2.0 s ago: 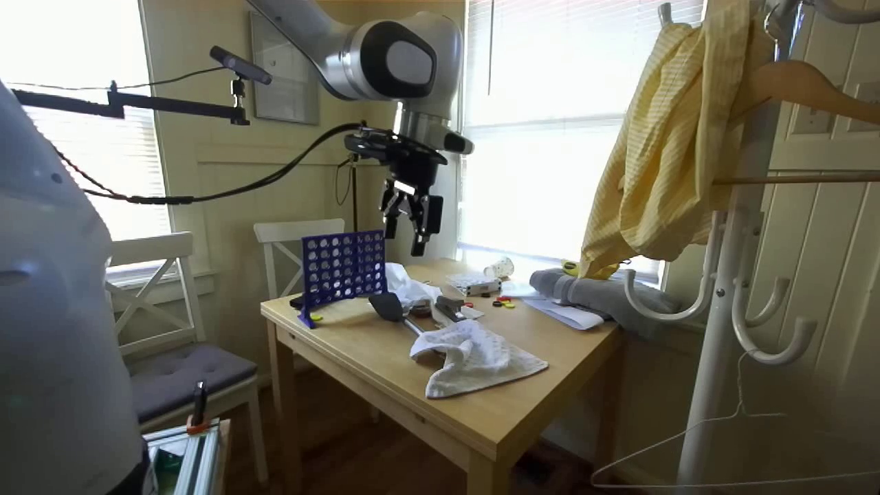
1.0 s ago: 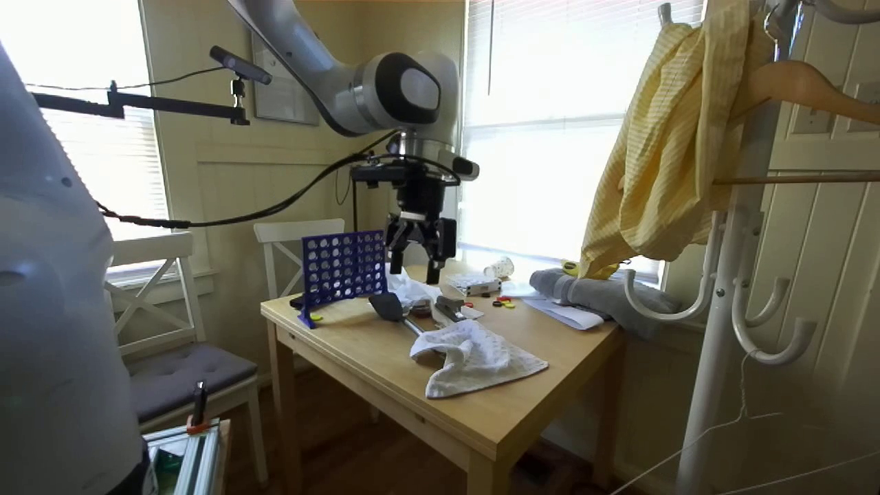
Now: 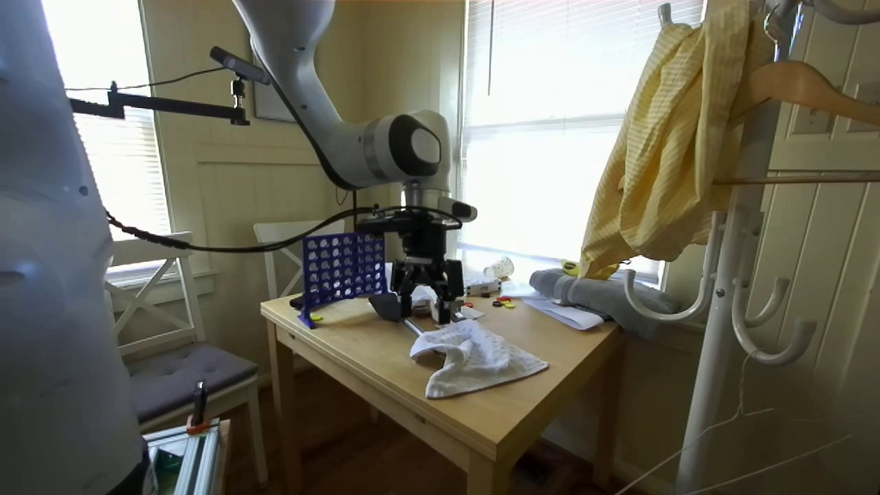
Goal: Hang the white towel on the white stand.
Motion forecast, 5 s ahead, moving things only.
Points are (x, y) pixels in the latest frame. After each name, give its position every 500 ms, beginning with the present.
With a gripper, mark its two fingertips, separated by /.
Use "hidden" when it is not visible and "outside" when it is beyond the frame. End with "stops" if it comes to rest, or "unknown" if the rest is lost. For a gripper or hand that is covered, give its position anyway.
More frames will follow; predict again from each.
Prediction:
gripper: (445, 322)/(410, 317) (458, 353)/(421, 349) (462, 373)/(422, 368) (445, 376)/(409, 370) (441, 388)/(426, 383) (437, 389)/(435, 389) (445, 389)/(425, 383) (460, 387)/(427, 377) (455, 393)/(442, 389) (450, 392)/(448, 391) (469, 336)/(467, 336)

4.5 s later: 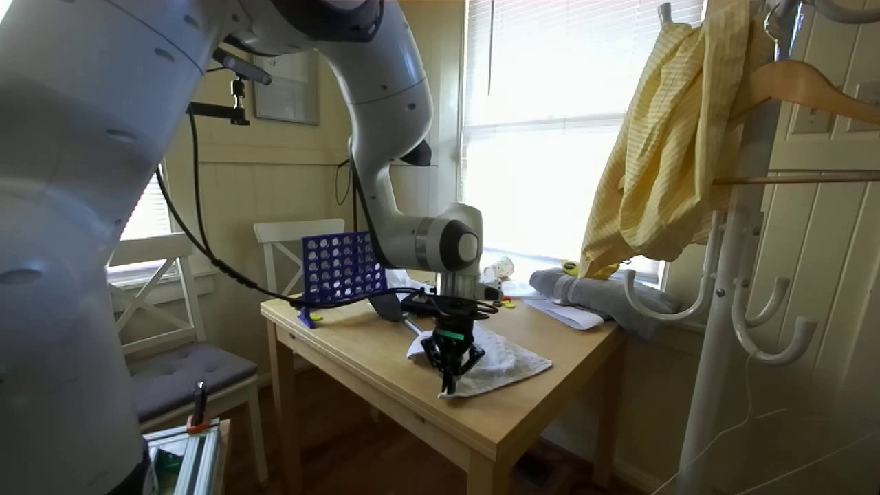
white towel: (480, 360) (481, 342) (482, 324) (502, 306) (533, 290) (551, 278) (542, 280) (535, 280) (535, 270) (556, 282) (591, 296)
gripper: (451, 392)/(448, 391) (471, 329)/(468, 330) (477, 267)/(474, 268) (492, 237)/(489, 237) (528, 195)/(526, 195) (544, 198)/(542, 199) (548, 203)/(546, 202) (530, 212)/(527, 211) (537, 207)/(535, 206) (568, 215)/(566, 213) (595, 231)/(593, 229)

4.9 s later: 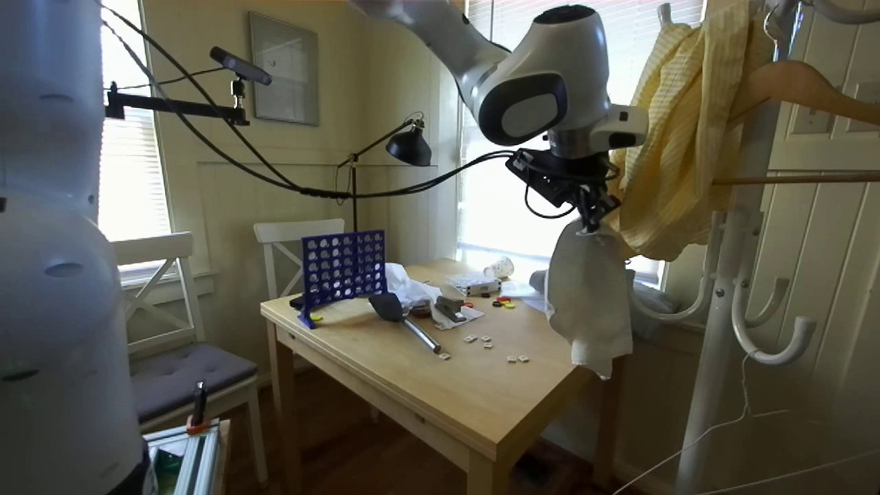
white towel: (590, 296) (599, 300) (612, 305) (640, 316) (647, 325) (652, 334) (657, 344) (660, 344) (658, 337) stops
gripper: (593, 229)/(591, 227) (606, 234)/(604, 232) (621, 244)/(619, 243) (649, 252)/(647, 250) (672, 261)/(670, 259) (667, 283)/(665, 282) (658, 315)/(656, 313) (639, 333)/(638, 332) (625, 346)/(623, 344) (618, 353)/(617, 351) (619, 359)/(613, 354)

